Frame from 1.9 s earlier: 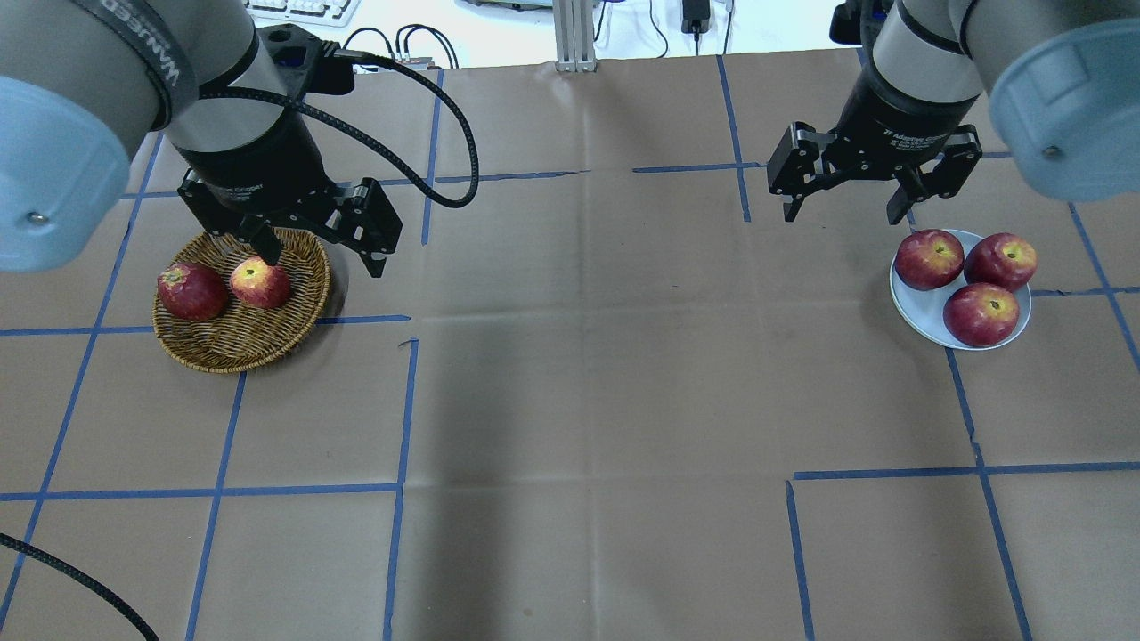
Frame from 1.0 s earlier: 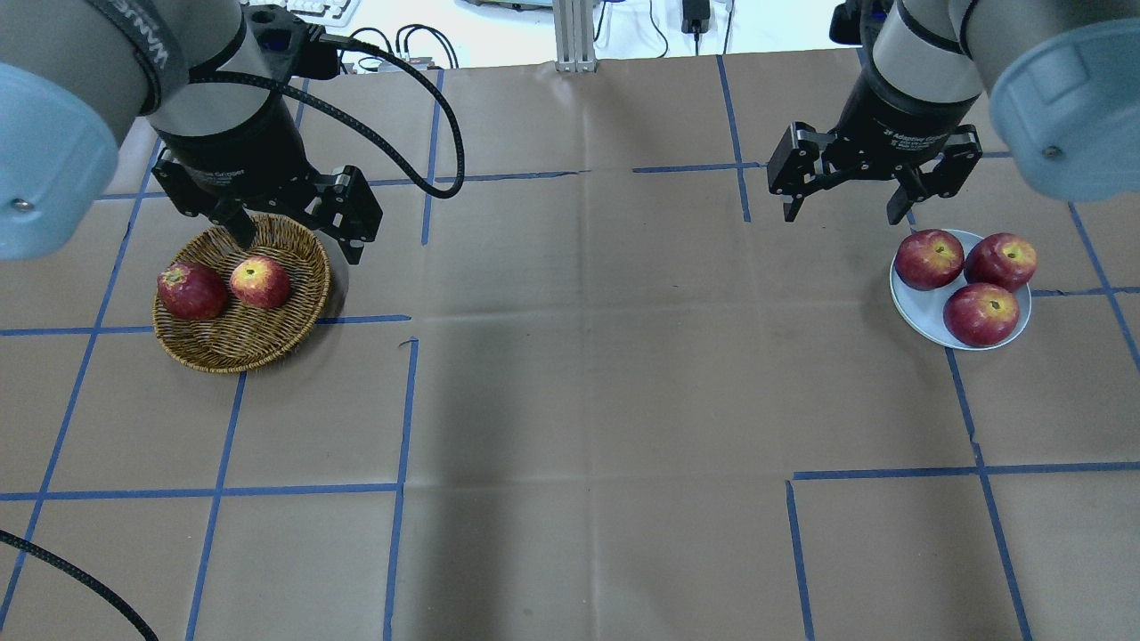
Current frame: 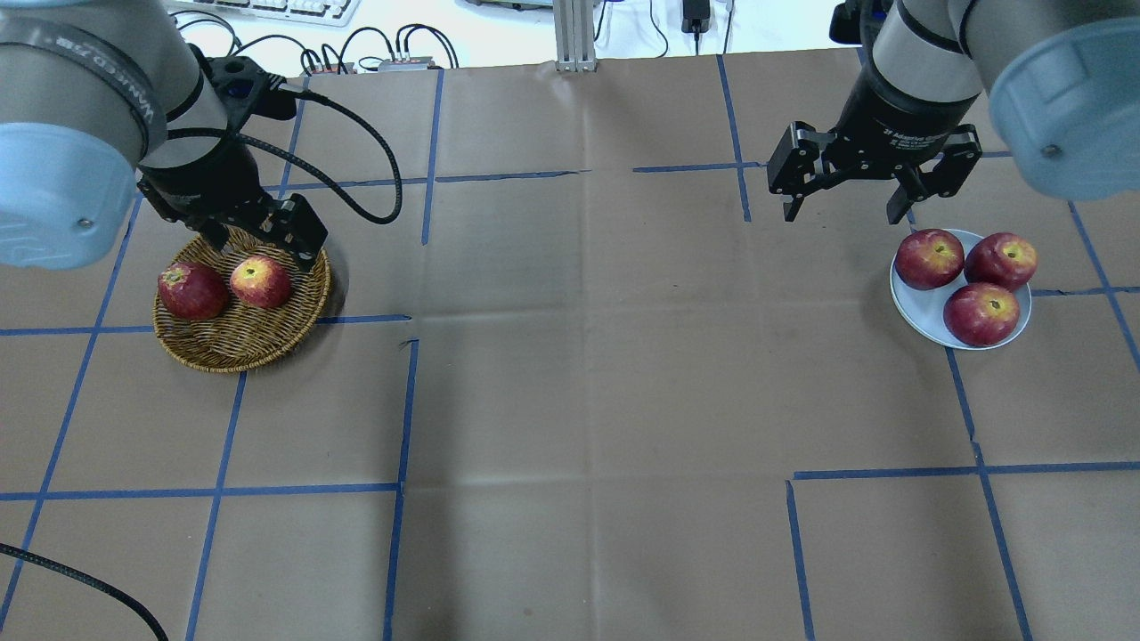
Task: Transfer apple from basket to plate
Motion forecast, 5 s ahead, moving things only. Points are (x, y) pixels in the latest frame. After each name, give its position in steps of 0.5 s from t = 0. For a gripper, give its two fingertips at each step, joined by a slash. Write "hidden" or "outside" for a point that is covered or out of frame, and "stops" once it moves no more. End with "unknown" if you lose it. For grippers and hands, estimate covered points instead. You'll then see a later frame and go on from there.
red-yellow apple: (260, 283) (259, 283) (258, 283) (257, 283) (254, 280) (277, 262) (362, 251) (451, 267) (540, 284) (582, 281) (586, 290)
robot's left gripper: (237, 252)/(315, 268) (218, 266)/(278, 287) (239, 258)/(286, 285) (258, 276)/(299, 304) (268, 285)/(294, 303) (270, 263)/(296, 279) (370, 247)/(402, 259) (508, 261)/(542, 269) (553, 282)/(586, 287) (572, 274)/(606, 280) (576, 283)/(609, 290)

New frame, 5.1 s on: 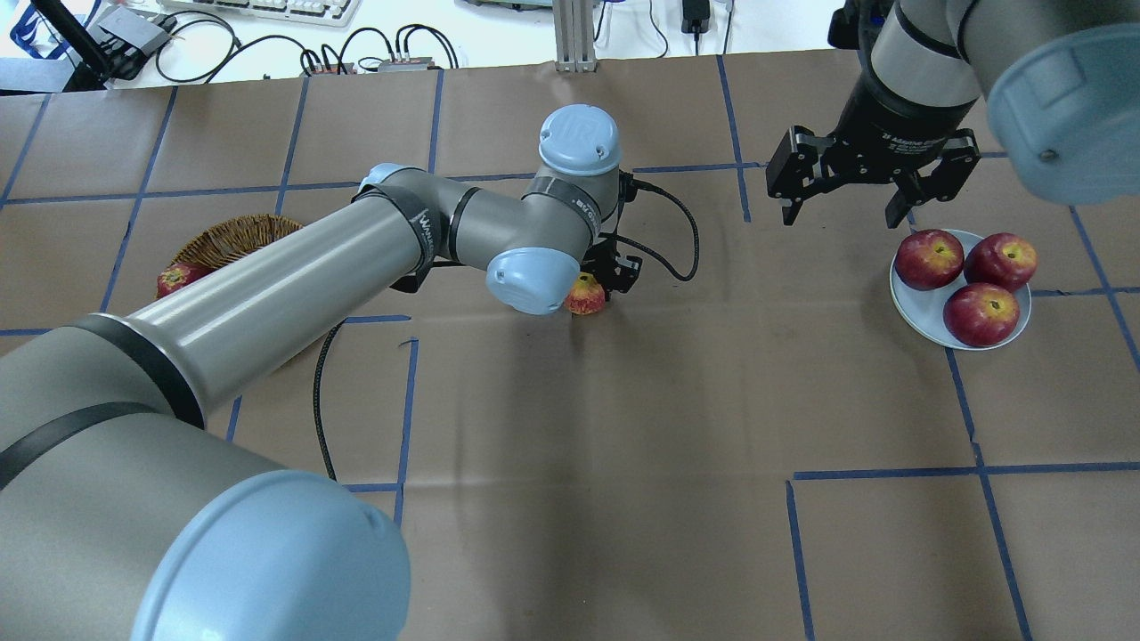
red-yellow apple: (586, 292) (586, 289) (586, 288) (586, 288) (586, 288) (586, 288) (586, 288) (586, 288) (586, 289) (589, 287) (619, 255)
robot's left gripper: (576, 285)/(609, 292) (564, 278)/(617, 288) (504, 238)/(574, 248) (371, 229)/(455, 238) (269, 230)/(360, 240) (253, 238)/(346, 248) (254, 238)/(347, 248) (256, 238)/(348, 248) (259, 246)/(351, 257) stops
robot's right gripper: (791, 216)/(885, 220) (791, 216)/(885, 220) (791, 216)/(885, 219) (791, 216)/(885, 219) (790, 216)/(885, 220) (745, 213)/(836, 216) (589, 234)/(665, 237) (553, 270)/(619, 272) (560, 287)/(621, 287) (566, 291)/(615, 290) (576, 267)/(611, 267)

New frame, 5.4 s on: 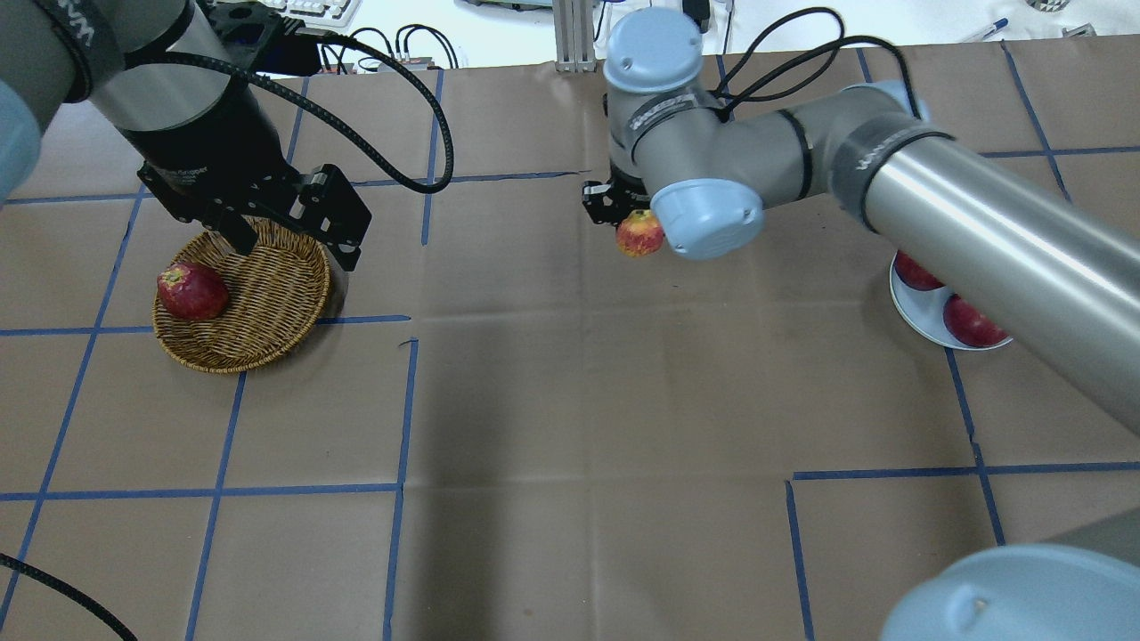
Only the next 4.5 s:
red-yellow apple: (641, 231) (763, 235) (884, 239) (1006, 242) (997, 254) stops
robot's right gripper: (627, 227)/(665, 227) (810, 181)/(853, 177) (970, 203)/(1011, 194) (984, 239)/(1023, 230) (972, 254)/(1009, 246) (969, 253)/(1029, 240) (970, 233)/(1044, 220) (869, 239)/(957, 235) (804, 263)/(895, 257) (801, 261)/(892, 255)

